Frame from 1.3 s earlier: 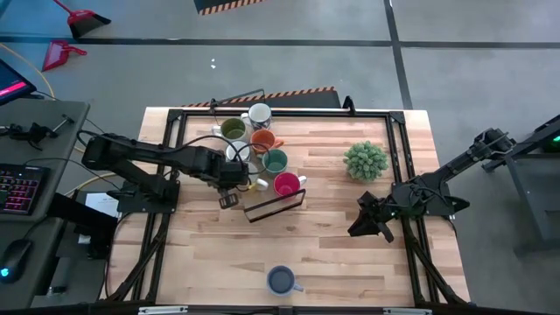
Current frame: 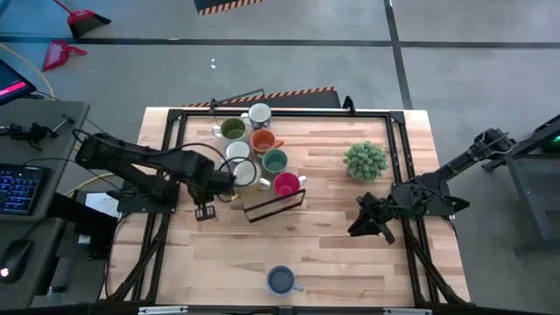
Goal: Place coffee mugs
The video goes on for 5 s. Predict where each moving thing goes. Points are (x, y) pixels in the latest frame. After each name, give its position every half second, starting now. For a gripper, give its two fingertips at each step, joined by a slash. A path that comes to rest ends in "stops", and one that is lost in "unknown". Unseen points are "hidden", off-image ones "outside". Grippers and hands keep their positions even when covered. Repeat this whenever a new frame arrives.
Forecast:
robot's left gripper: (206, 197)/(206, 197) (199, 209)/(199, 209) (221, 247)/(221, 247) (214, 245)/(214, 245) (214, 252)/(214, 252) (233, 241)/(233, 241) (216, 256)/(216, 256) (194, 265)/(194, 265) (181, 265)/(181, 265) stops
robot's right gripper: (350, 236)/(348, 233) (346, 229)/(345, 226) (351, 222)/(348, 220) (354, 223)/(351, 220) (352, 219)/(349, 216) (348, 220)/(345, 217) (315, 248)/(314, 244) (286, 271)/(286, 267) (275, 276)/(277, 264) (280, 271)/(282, 258) (279, 270)/(282, 258)

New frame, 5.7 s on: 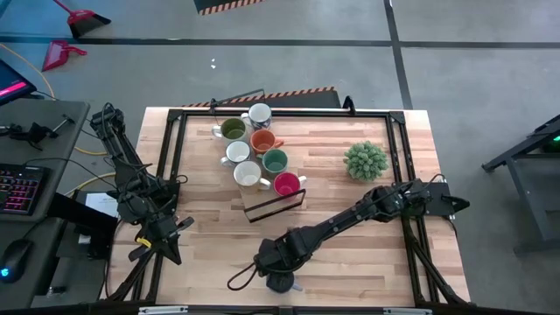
blue mug: (282, 281) (276, 275) (276, 262) hidden hidden hidden hidden hidden (278, 242) (277, 243) (267, 256)
robot's right gripper: (280, 268)/(282, 263) (280, 263)/(280, 263) (293, 252)/(293, 252) (294, 255)/(294, 255) (287, 241)/(287, 241) (289, 248)/(289, 248) (287, 248)/(293, 249) (286, 242)/(295, 241) (281, 231)/(288, 225) (284, 236)/(290, 234) (279, 255)/(279, 255)

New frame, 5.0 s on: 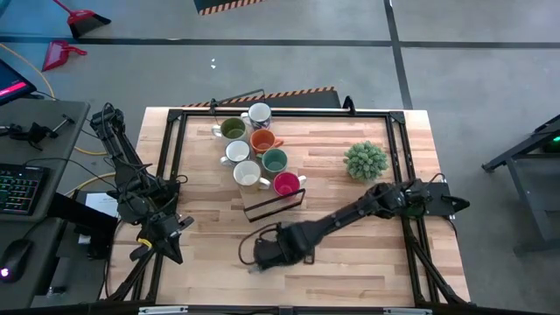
blue mug: (267, 256) (273, 262) hidden hidden hidden (269, 239) (270, 241) (269, 242) (263, 245) (257, 247) (246, 232)
robot's right gripper: (279, 255)/(279, 255) (286, 253)/(286, 253) (287, 245)/(287, 245) (282, 245)/(287, 247) (281, 236)/(289, 237) (279, 231)/(287, 229) (271, 231)/(275, 224) (270, 237)/(271, 229) (270, 233)/(271, 229) (266, 234)/(266, 234) (252, 223)/(252, 223)

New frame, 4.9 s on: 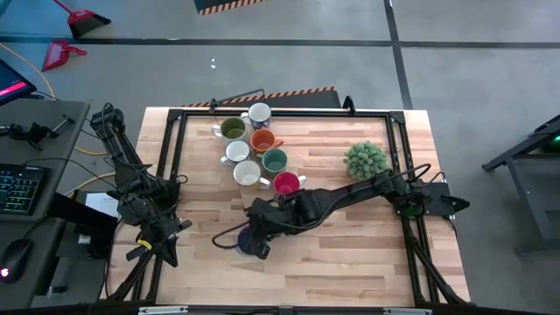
blue mug: (249, 242) (234, 196) (239, 189) (248, 192) (248, 192) (250, 195) (251, 196) (254, 202) stops
robot's right gripper: (257, 228)/(257, 228) (242, 184)/(242, 184) (246, 178)/(246, 178) (255, 181)/(255, 181) (256, 183)/(256, 183) (258, 188)/(258, 188) (260, 189)/(260, 189) (263, 193)/(263, 193) stops

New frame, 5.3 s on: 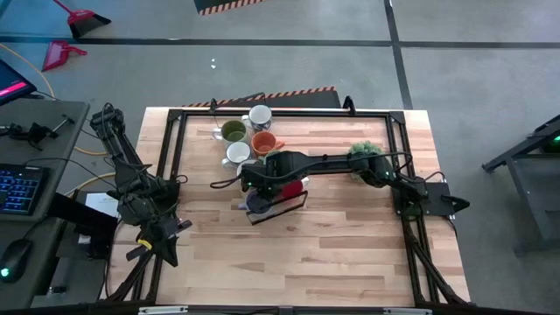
robot's left gripper: (176, 267)/(176, 267) (176, 267)/(176, 267) (176, 267)/(176, 267) (176, 267)/(176, 267) (176, 267)/(176, 267) (176, 267)/(176, 267) (176, 267)/(176, 267) (175, 268)/(175, 268) (181, 264)/(181, 264) (188, 256)/(188, 256) (203, 244)/(203, 244)
robot's right gripper: (265, 195)/(265, 195) (265, 195)/(265, 195) (261, 195)/(261, 195) (264, 195)/(264, 195) (261, 197)/(265, 192) (262, 190)/(266, 185) (257, 191)/(259, 184) (298, 197)/(301, 189) (330, 204)/(333, 200) (332, 231)/(332, 227) (345, 232)/(343, 227)

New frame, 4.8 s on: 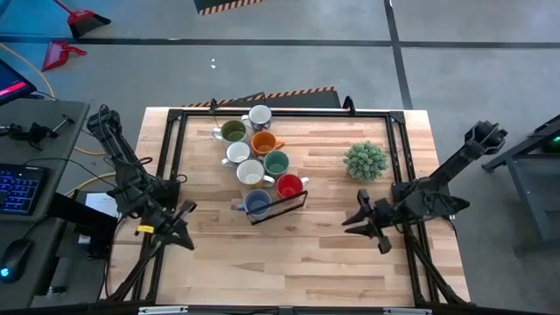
robot's left gripper: (193, 251)/(193, 251) (199, 250)/(199, 250) (212, 237)/(212, 237) (212, 237)/(212, 237) (212, 237)/(212, 237) (212, 237)/(212, 237) (212, 237)/(212, 237) (212, 237)/(212, 237) (218, 213)/(218, 213) (208, 203)/(208, 203) (214, 189)/(214, 189)
robot's right gripper: (344, 231)/(342, 227) (345, 233)/(343, 228) (343, 228)/(341, 224) (346, 235)/(344, 230) (354, 214)/(352, 210) (357, 203)/(356, 198) stops

